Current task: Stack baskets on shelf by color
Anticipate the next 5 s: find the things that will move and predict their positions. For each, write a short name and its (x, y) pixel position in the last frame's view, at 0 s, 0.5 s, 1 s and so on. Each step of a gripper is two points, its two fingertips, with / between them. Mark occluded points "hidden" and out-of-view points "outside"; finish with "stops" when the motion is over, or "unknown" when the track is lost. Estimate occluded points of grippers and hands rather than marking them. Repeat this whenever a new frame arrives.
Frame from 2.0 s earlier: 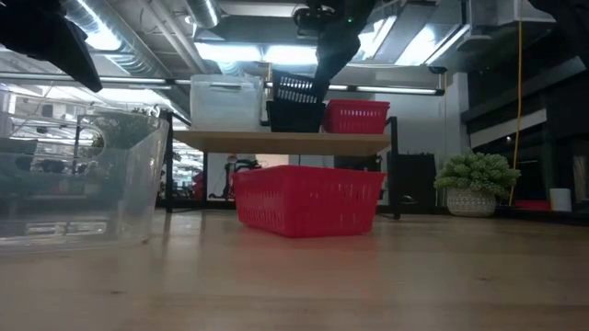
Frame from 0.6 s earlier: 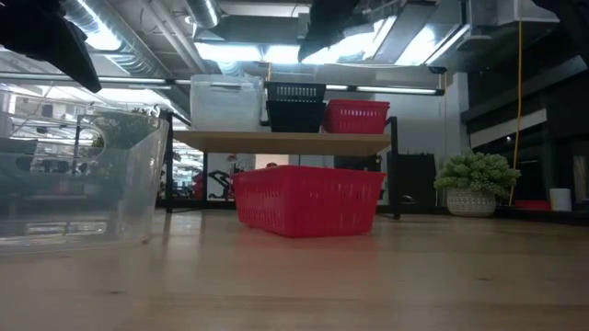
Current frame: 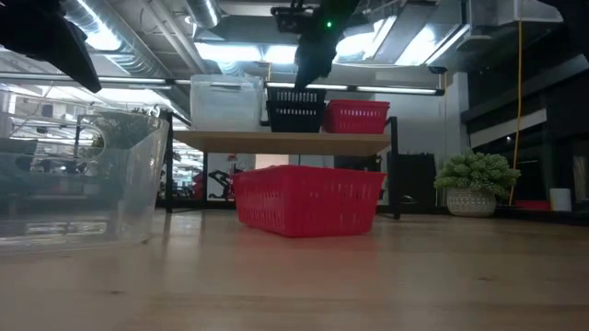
red plastic basket: (307, 200) (307, 200) (307, 200) (307, 200) (307, 200) (308, 200) (309, 200) (320, 128) (349, 24) (352, 86) (357, 97)
left gripper: (96, 92)/(101, 88) (96, 92)/(101, 88) (98, 90)/(104, 86) (105, 85)/(111, 81) (107, 84)/(113, 79) (110, 81)/(117, 77) (115, 77)/(121, 73) stops
right gripper: (294, 89)/(299, 91) (322, 58)/(327, 60) (349, 31)/(364, 40) (372, 30)/(405, 59) (350, 42)/(368, 60) (336, 103)/(345, 113) (348, 194)/(359, 207) (351, 131)/(357, 140) (354, 32)/(359, 36) (359, 91)/(364, 95) (362, 97)/(367, 99)

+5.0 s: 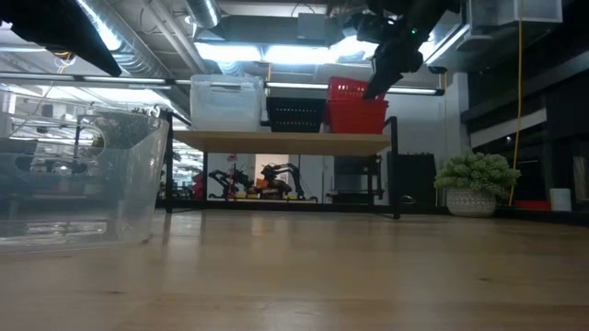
red plastic basket: (357, 97) (356, 90) (356, 105) (357, 110) stops
clear plastic bin: (72, 173) (72, 173) (72, 173) (72, 173) (72, 173) (72, 173) (72, 173) (72, 173) (87, 142) (102, 112) (136, 82)
left gripper: (115, 77)/(121, 73) (114, 78)/(121, 74) (114, 78)/(121, 74) (115, 77)/(121, 72) (115, 59)/(136, 52) (112, 29)/(150, 14) (95, 44)/(128, 18) (59, 92)/(98, 63) (61, 64)/(89, 43) (63, 35)/(81, 23) (100, 21)/(110, 15)
right gripper: (362, 97)/(367, 99) (363, 89)/(368, 92) (367, 90)/(371, 94) (376, 73)/(390, 87) (400, 86)/(430, 108) (428, 121)/(476, 146) (429, 119)/(477, 152) (423, 117)/(465, 156) (423, 117)/(463, 156) stops

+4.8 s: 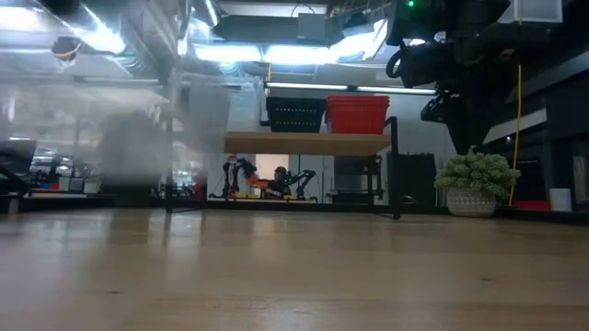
clear plastic bin: (110, 94) (174, 63) (225, 45) (227, 72) (225, 74) (225, 82) (225, 89) stops
left gripper: (64, 18)/(75, 11) (154, 25)/(161, 21) (227, 37)/(231, 36) (229, 66)/(232, 64) (225, 64)/(231, 64) (216, 51)/(231, 55) (207, 38)/(232, 47) (189, 25)/(216, 34) (165, 35)/(188, 30) (148, 74)/(179, 51) (142, 99)/(176, 70)
right gripper: (421, 117)/(461, 156) (418, 116)/(459, 156) (415, 115)/(456, 155) (413, 115)/(453, 154) (413, 115)/(453, 154) (414, 115)/(453, 154) (414, 115)/(454, 154) (434, 111)/(471, 147) (465, 104)/(499, 131) (464, 101)/(504, 118) (463, 106)/(501, 121)

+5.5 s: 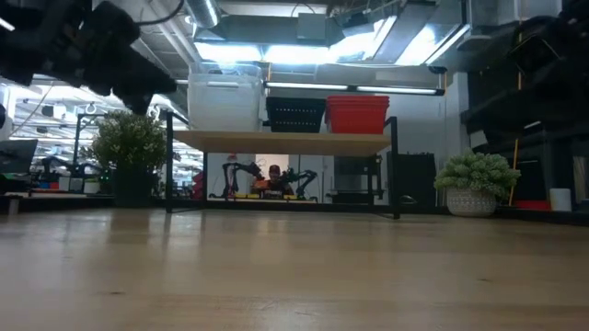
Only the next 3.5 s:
left gripper: (142, 115)/(177, 87) (128, 125)/(169, 105) (123, 131)/(168, 118) stops

